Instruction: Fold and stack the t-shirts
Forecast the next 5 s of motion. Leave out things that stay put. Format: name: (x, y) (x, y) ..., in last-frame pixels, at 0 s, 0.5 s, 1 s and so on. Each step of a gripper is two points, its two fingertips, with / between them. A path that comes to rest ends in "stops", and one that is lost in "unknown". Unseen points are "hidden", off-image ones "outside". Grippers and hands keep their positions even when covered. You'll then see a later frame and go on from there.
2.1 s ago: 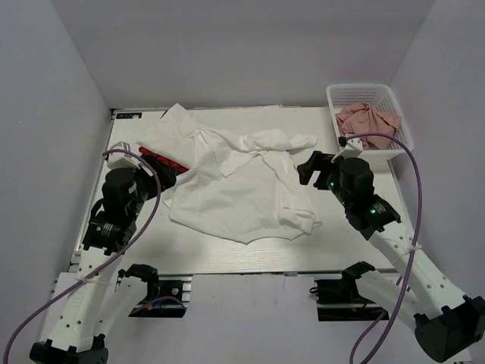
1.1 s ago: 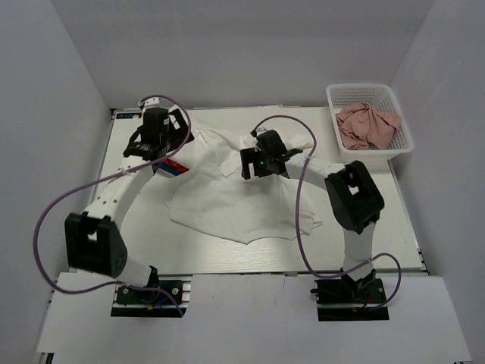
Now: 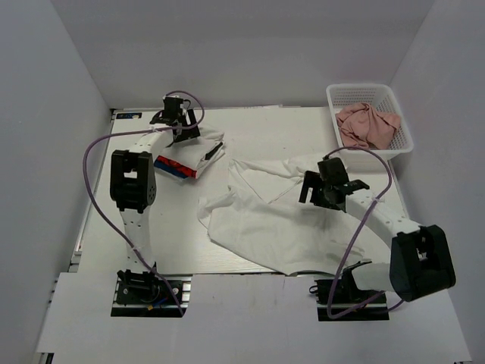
white t-shirt: (284, 215) (284, 215) (284, 215) (284, 215) (284, 215) (285, 213) (273, 186) (257, 144) (250, 165) (242, 200) (238, 204)
stack of folded shirts: (189, 152) (170, 140) (143, 132) stops
robot's left gripper: (173, 141)/(194, 136) (144, 136)/(160, 124) (133, 127)/(151, 116) (159, 136)/(180, 127) (191, 208)/(212, 202) (204, 213)/(205, 212) (202, 167)/(202, 167) (156, 109)/(156, 109) (88, 85)/(88, 85) (178, 121)/(185, 119) (174, 142)/(198, 135)
robot's right gripper: (301, 199)/(324, 204) (296, 189)/(318, 191) (294, 183)/(316, 185) (301, 178)/(324, 178) (297, 172)/(316, 162) (305, 164)/(310, 161) (315, 143)/(315, 143) (357, 114)/(357, 114) (366, 122)/(366, 122) (309, 161)/(329, 163) (289, 182)/(311, 179)

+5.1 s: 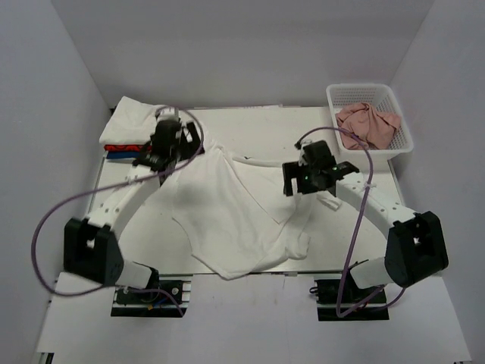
white t-shirt: (238, 205) (238, 205) (241, 201) (247, 192) (247, 182) (242, 164) (241, 161) (241, 161) (241, 161) (242, 165) (241, 187)
robot's left gripper: (177, 153)/(200, 146) (192, 216)/(212, 209) (189, 213)/(210, 204) (185, 209)/(206, 201) (177, 197)/(199, 191) (184, 149)/(205, 146) (192, 176)/(216, 172) (218, 228)/(242, 228) (228, 215)/(228, 215) (208, 208)/(208, 208) (183, 251)/(210, 249)
robot's right gripper: (285, 191)/(306, 188) (283, 208)/(296, 206) (280, 178)/(280, 178) (309, 113)/(313, 115) (299, 134)/(320, 139) (309, 185)/(332, 188) (300, 197)/(323, 198) (304, 197)/(313, 198) (308, 195)/(308, 195) (324, 183)/(324, 183) (335, 202)/(354, 209)

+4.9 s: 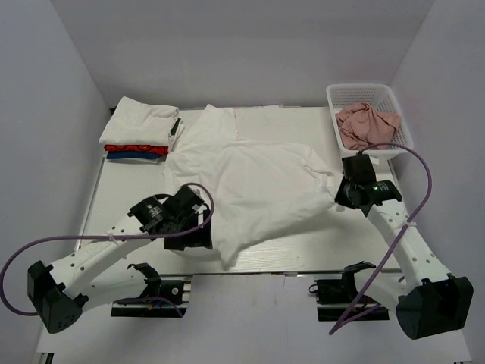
white t-shirt: (241, 186) (244, 194) (244, 195) (245, 194) (246, 192) (246, 191) (247, 184) (248, 173) stops
robot's left gripper: (185, 248)/(211, 246) (188, 218)/(213, 214) (187, 181)/(209, 176) (185, 173)/(206, 169) (180, 165)/(202, 161) (182, 159)/(203, 156) (189, 144)/(209, 142) (197, 127)/(217, 125) (144, 158)/(167, 144) (137, 212)/(154, 192) (148, 204)/(166, 186)
robot's right gripper: (342, 199)/(343, 200) (317, 189)/(341, 194) (295, 175)/(316, 177) (308, 160)/(308, 160) (325, 138)/(325, 138) (309, 133)/(331, 129) (288, 159)/(309, 159) (284, 147)/(304, 146) (216, 193)/(232, 178) (194, 225)/(198, 220) (200, 193)/(200, 193)

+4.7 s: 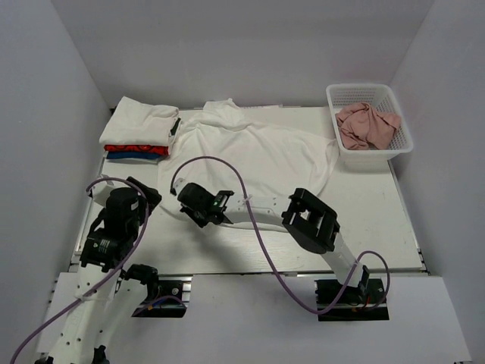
white t-shirt: (247, 171) (251, 168) (253, 166) (253, 166) (253, 166) (248, 171) (241, 177) stops
robot's left gripper: (137, 210)/(155, 190) (155, 200)/(175, 184) (186, 187)/(207, 179) (206, 207)/(227, 202) (210, 198)/(214, 197) (194, 219)/(196, 218) (176, 255)/(186, 251) (182, 223)/(207, 214) (203, 196)/(225, 191) (202, 216)/(224, 212) (203, 216)/(224, 213)
robot's right gripper: (198, 216)/(198, 216) (208, 170)/(208, 170) (226, 158)/(243, 154) (270, 185)/(291, 183) (284, 197)/(305, 196) (292, 204)/(314, 205) (298, 202)/(321, 204) (303, 196)/(325, 200) (310, 223)/(333, 228) (317, 237)/(317, 237) (310, 197)/(310, 197)

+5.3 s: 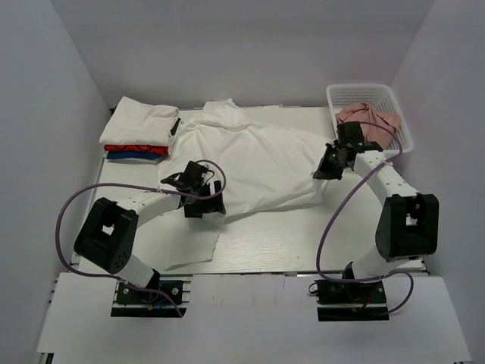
white t-shirt: (236, 174) (236, 174) (240, 183) (240, 184) (241, 188) (241, 189) (241, 188) (242, 183) (243, 172) stops
robot's left gripper: (202, 215)/(224, 211) (199, 215)/(221, 211) (191, 220)/(214, 215) (194, 226)/(216, 221) (188, 234)/(210, 226) (187, 203)/(211, 196) (190, 160)/(211, 155) (189, 152)/(209, 147) (197, 140)/(217, 134) (178, 170)/(201, 161) (166, 247)/(185, 229)
robot's right gripper: (314, 177)/(314, 177) (318, 207)/(318, 207) (335, 219)/(356, 232) (312, 210)/(335, 218) (339, 213)/(362, 221) (314, 181)/(337, 188) (299, 164)/(319, 169) (292, 145)/(312, 148) (292, 130)/(311, 133) (283, 127)/(305, 129) (291, 166)/(313, 171)

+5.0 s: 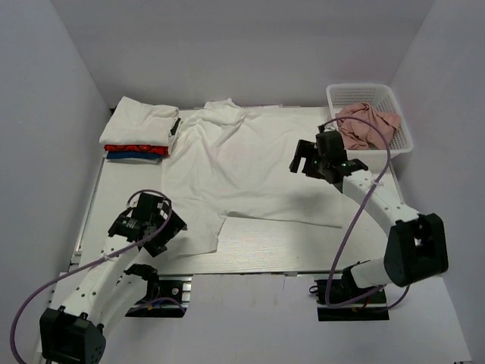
white t-shirt: (243, 171) (243, 171) (243, 171) (244, 171) (246, 174) (248, 172) (249, 164) (254, 155) (255, 150) stops
robot's left gripper: (166, 247)/(185, 229) (165, 259)/(181, 240) (176, 244)/(176, 244) (180, 249)/(180, 249) (185, 259)/(185, 259) (193, 238)/(193, 238) (205, 184)/(205, 184) (193, 149)/(193, 149) (188, 142)/(201, 130) (187, 156)/(204, 144) (189, 186)/(206, 174)
robot's right gripper: (291, 166)/(313, 171) (301, 181)/(323, 188) (319, 208)/(341, 219) (323, 221)/(343, 232) (337, 224)/(337, 224) (336, 227)/(336, 227) (334, 188)/(334, 188) (341, 164)/(341, 164) (336, 157)/(344, 161) (320, 168)/(342, 176) (312, 179)/(332, 185)

